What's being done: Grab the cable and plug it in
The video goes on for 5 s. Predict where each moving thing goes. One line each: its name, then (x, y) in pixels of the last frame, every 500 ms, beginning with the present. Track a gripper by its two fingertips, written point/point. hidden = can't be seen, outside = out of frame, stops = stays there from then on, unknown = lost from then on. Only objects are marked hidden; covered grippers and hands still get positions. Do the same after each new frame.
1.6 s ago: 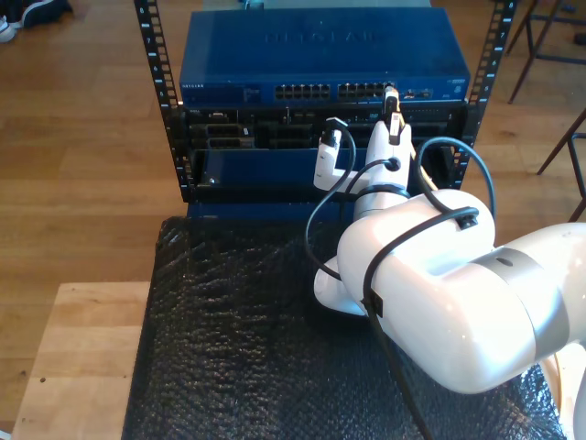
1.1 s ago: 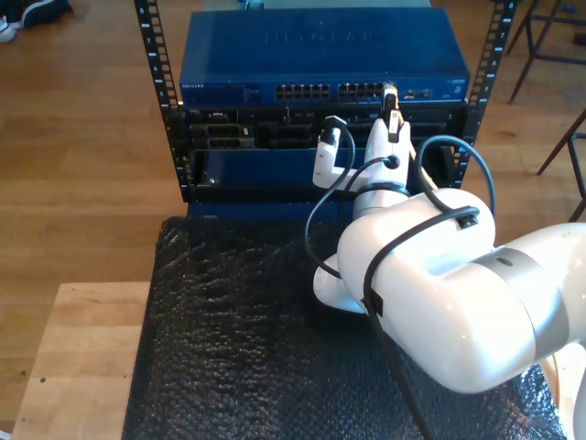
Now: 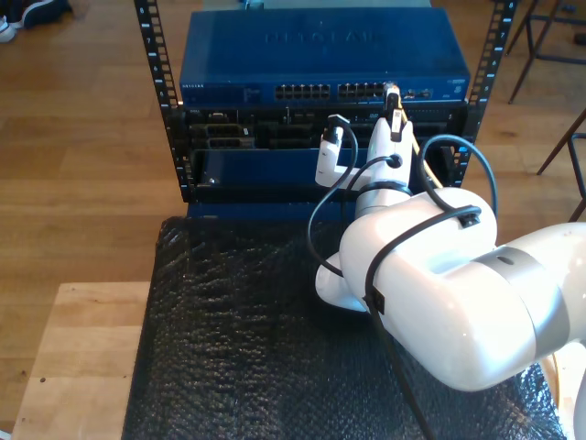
robot's right gripper: (393, 102)/(394, 98) (392, 103)/(393, 98) (391, 103)/(392, 99) (389, 99)/(390, 95) (386, 97)/(387, 93) (385, 97)/(388, 88) (384, 108)/(386, 96) (388, 110)/(392, 90) (425, 107)/(431, 79) (464, 141)/(469, 98) (529, 185)/(520, 131)

